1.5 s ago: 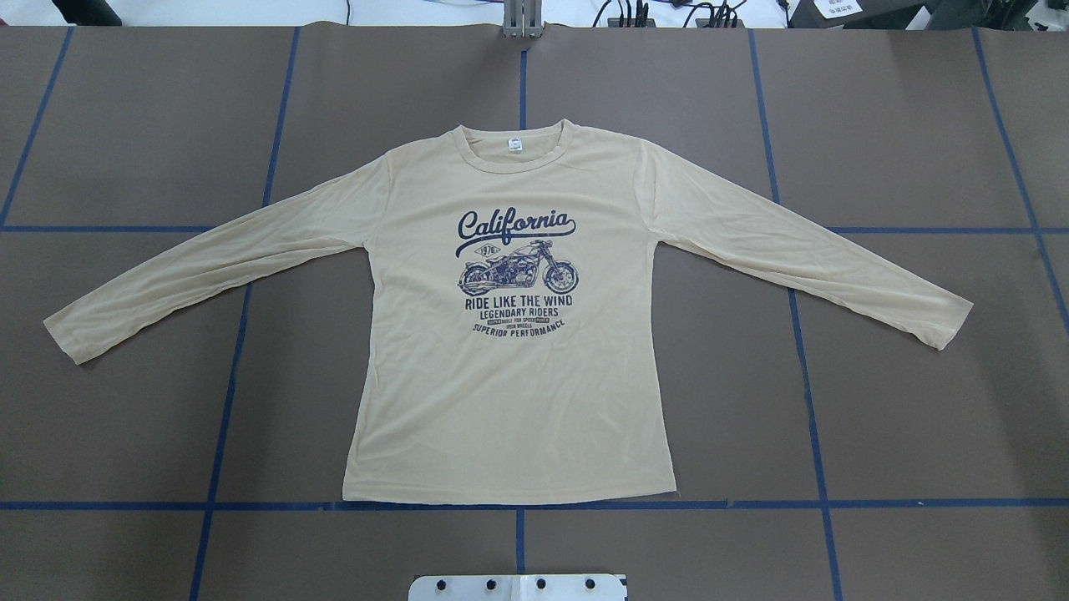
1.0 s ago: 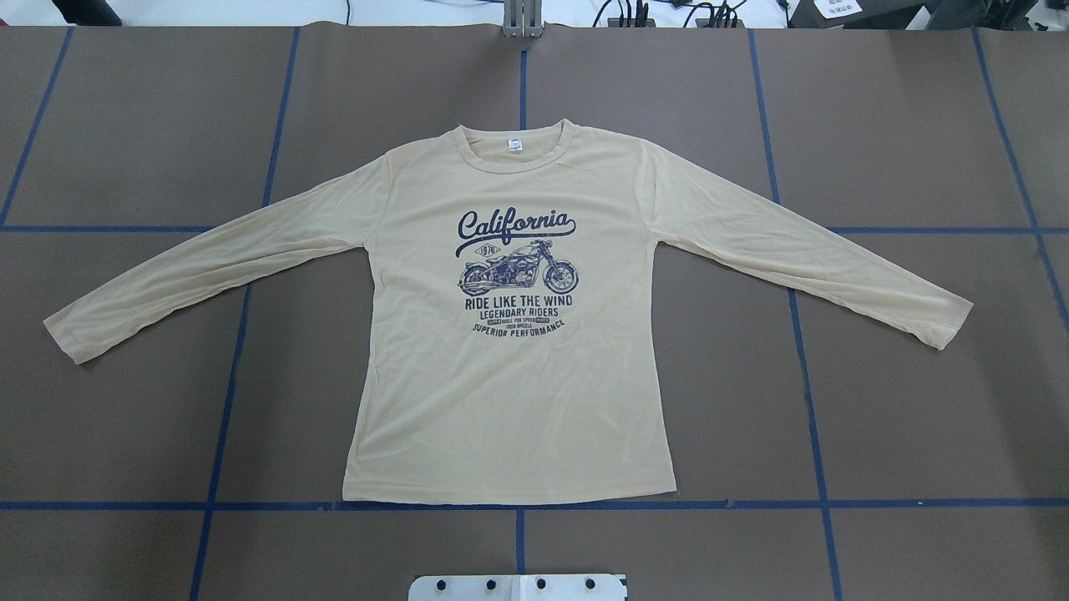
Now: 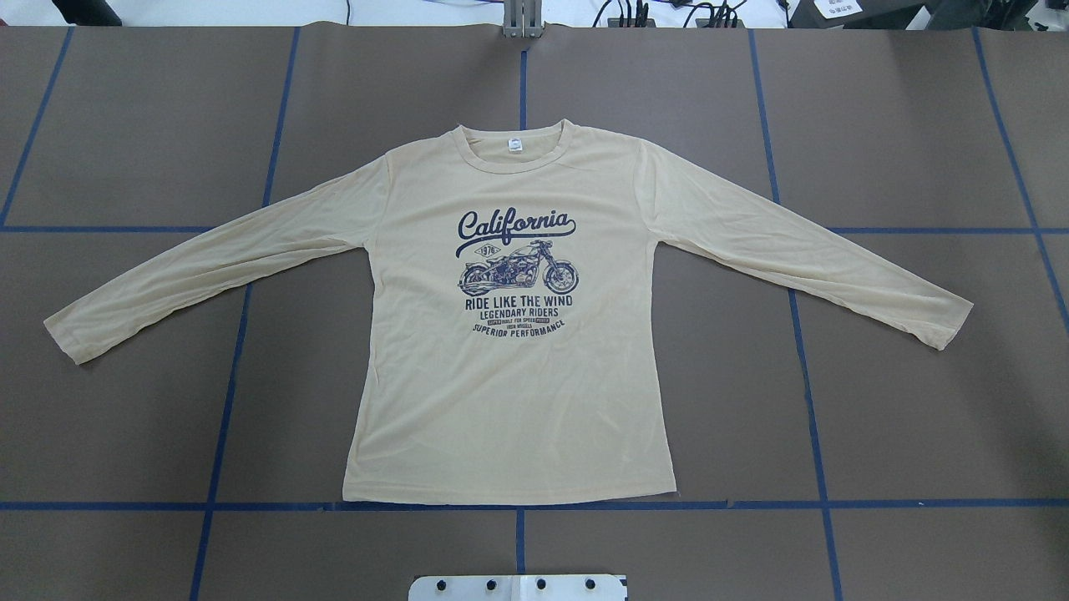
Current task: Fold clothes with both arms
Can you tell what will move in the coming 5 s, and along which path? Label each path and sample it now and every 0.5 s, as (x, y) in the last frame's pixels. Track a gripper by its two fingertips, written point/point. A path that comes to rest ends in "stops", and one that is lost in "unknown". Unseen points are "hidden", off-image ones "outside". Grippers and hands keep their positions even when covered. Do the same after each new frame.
cream long-sleeve shirt: (509, 300) (509, 300) (509, 300) (509, 300) (509, 300) (509, 300) (509, 300) (509, 301) (502, 301) (496, 302) (487, 303)
robot's right gripper: outside outside (992, 250)/(1048, 243) (953, 281)/(998, 276) (950, 298)/(983, 294) (948, 307)/(982, 302) (957, 307)/(970, 305) (949, 287)/(950, 287) (902, 209)/(903, 209) (749, 143)/(750, 143) (595, 90)/(596, 91)

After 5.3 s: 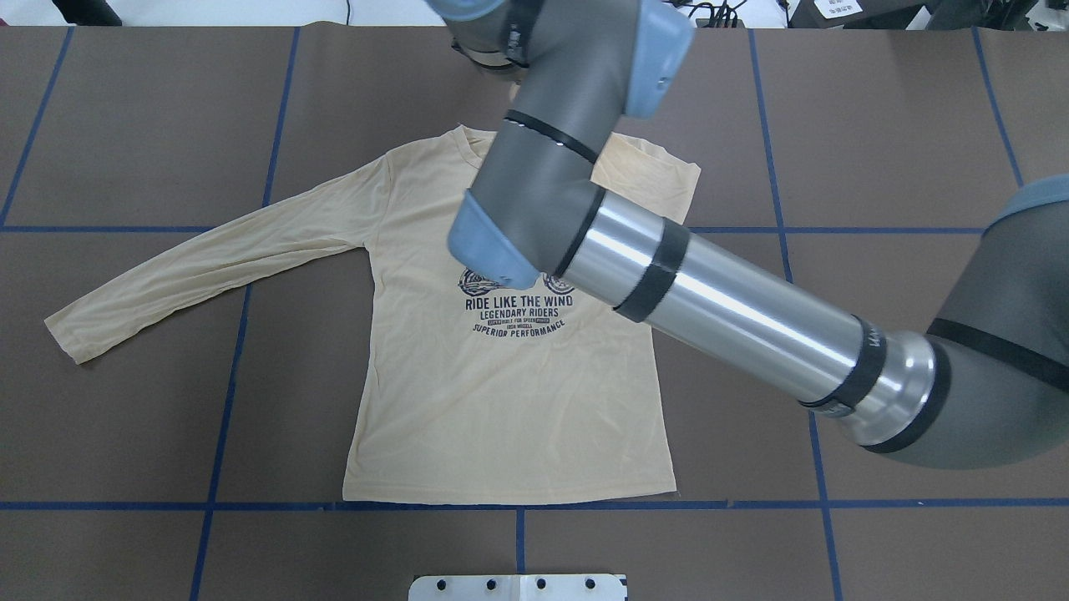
robot's left gripper: outside outside outside outside outside outside outside/(32, 281) (16, 284)/(61, 322) (47, 317)/(87, 357) (60, 334)/(85, 360) (64, 338)/(83, 358)
robot's right gripper: (519, 79)/(520, 79) (413, 100)/(413, 101) (314, 62)/(356, 86) (320, 76)/(388, 107) (463, 114)/(534, 132) (669, 163)/(744, 167) (857, 200)/(927, 192) (935, 223)/(1003, 216) stops

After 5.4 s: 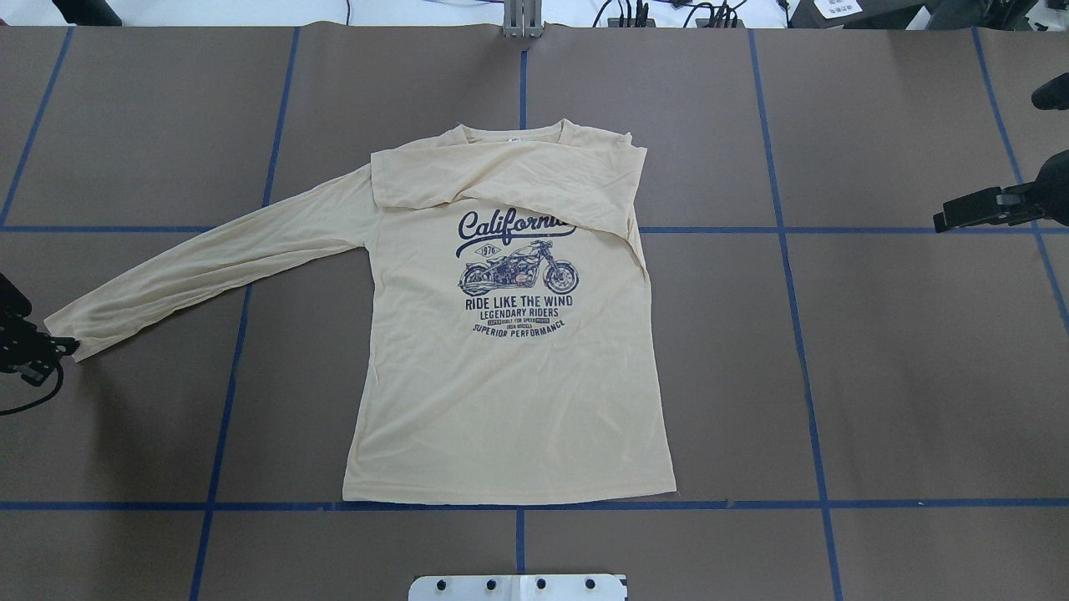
cream long-sleeve shirt: (476, 309) (476, 309) (484, 309) (495, 309) (503, 311) stops
robot's left gripper: (75, 345)/(75, 345) (87, 320)/(87, 320) (186, 207)/(186, 207) (304, 118)/(305, 119) (465, 106)/(465, 106) (586, 162)/(586, 162) (624, 179)/(662, 187) (585, 186)/(650, 202) (451, 242)/(513, 262) (330, 352)/(392, 370) (307, 461)/(366, 466)
robot's right gripper: (939, 223)/(1006, 216) (938, 223)/(1005, 216) (936, 222)/(1003, 215) (935, 221)/(1003, 215) (935, 221)/(1003, 215) (933, 219)/(1000, 213) (929, 216)/(996, 209) (886, 204)/(954, 206) (780, 265)/(848, 273) (702, 378)/(772, 392) (681, 421)/(752, 436)

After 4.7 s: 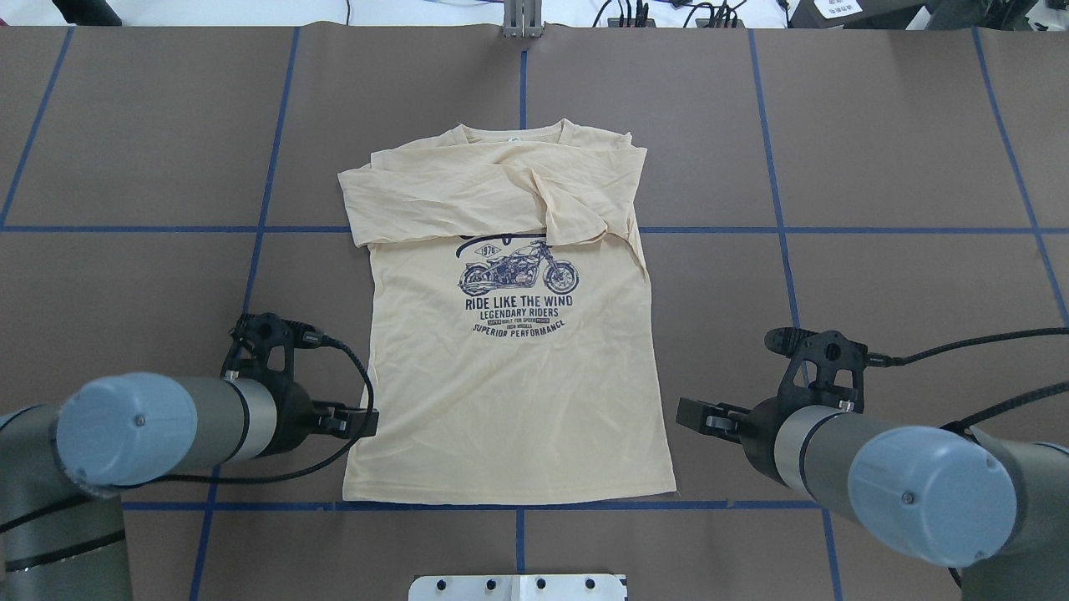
robot's left gripper: (313, 402)/(374, 415) (316, 481)/(368, 484) (339, 493)/(360, 494) (339, 494)/(360, 495) (344, 494)/(362, 495) (354, 491)/(355, 491) stops
robot's right gripper: (690, 407)/(761, 422) (680, 422)/(751, 437) (680, 423)/(751, 438) (681, 424)/(752, 439) (680, 426)/(751, 440) (672, 430)/(742, 444) (635, 451)/(697, 464) (651, 462)/(687, 469) (657, 469)/(688, 475) (663, 477)/(671, 479) (664, 473)/(666, 474)

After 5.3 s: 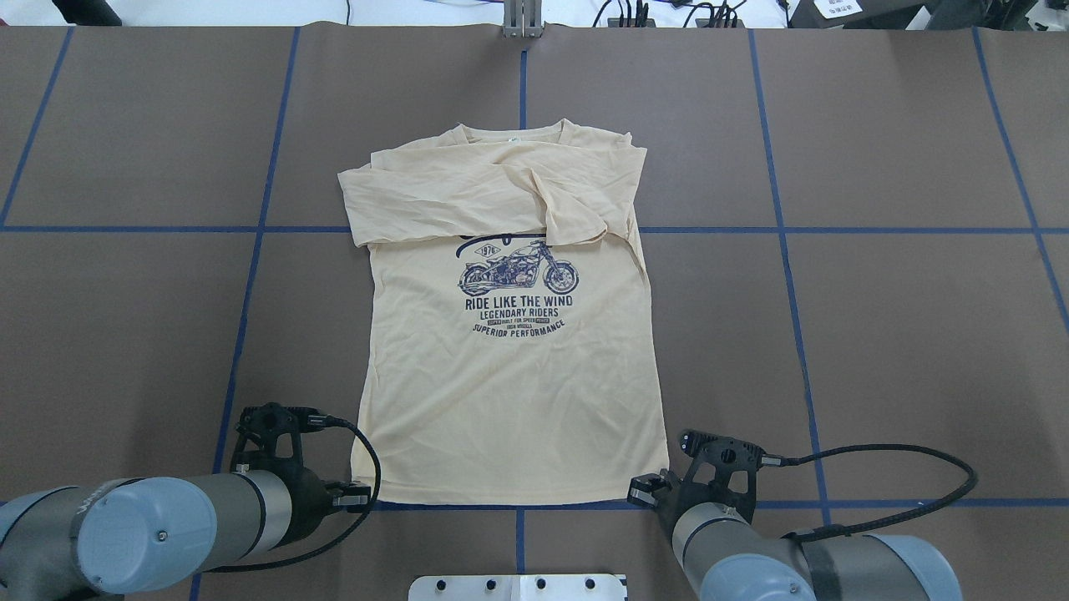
cream long-sleeve shirt: (506, 314) (503, 370) (502, 396) (497, 336) (492, 308) stops
robot's left gripper: (351, 493)/(352, 493) (306, 539)/(307, 540) (312, 510)/(313, 510) (352, 338)/(352, 338) (315, 228)/(316, 228) (330, 219)/(331, 219) (339, 234)/(340, 234) (338, 234)/(369, 240) (323, 293)/(382, 303) (347, 370)/(401, 375) (355, 377)/(391, 380)
robot's right gripper: (671, 450)/(673, 451) (718, 503)/(720, 504) (696, 489)/(698, 489) (655, 312)/(658, 313) (642, 206)/(644, 207) (601, 181)/(603, 182) (607, 183)/(609, 183) (600, 171)/(630, 181) (641, 174)/(704, 188) (652, 178)/(716, 191) (651, 179)/(715, 191)

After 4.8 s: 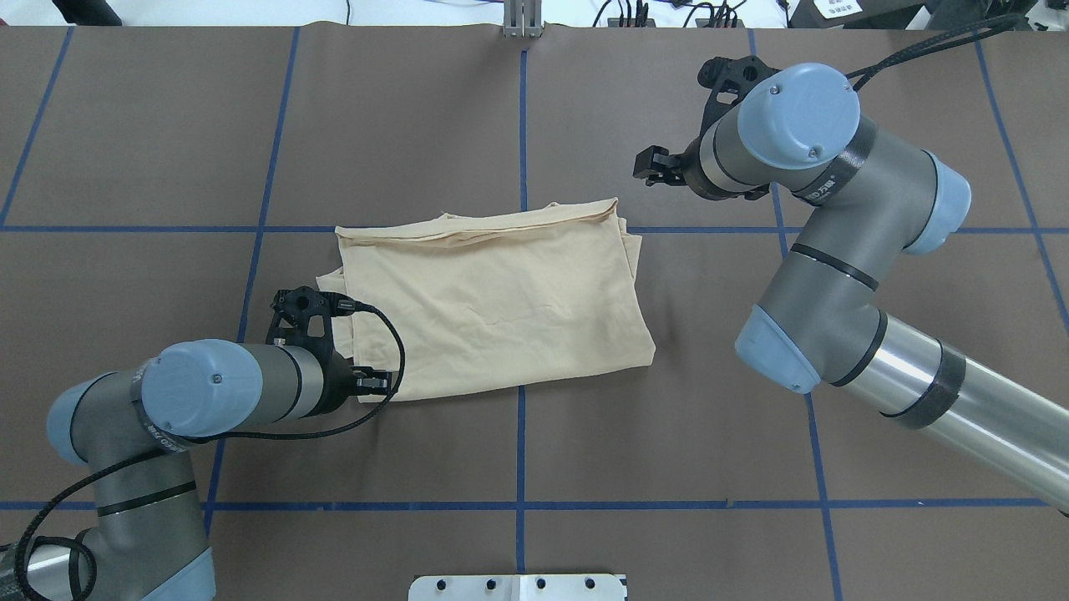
cream long-sleeve shirt: (491, 304) (491, 304) (489, 302) (455, 277) (422, 253) (400, 234) (387, 219) (376, 205) stops
robot's left gripper: (356, 376)/(392, 379) (354, 378)/(389, 381) (365, 387)/(381, 388) (353, 373)/(354, 373) (290, 218)/(291, 218) (300, 75)/(301, 76) (276, 68)/(310, 88) (250, 76)/(303, 107) stops
robot's right gripper: (651, 179)/(715, 191) (651, 179)/(715, 191) (651, 179)/(715, 191) (648, 179)/(712, 191) (647, 179)/(711, 191) (647, 179)/(710, 191) (603, 172)/(664, 191) (490, 174)/(542, 202) (460, 217)/(494, 235) (455, 232)/(481, 246) (457, 241)/(474, 250)

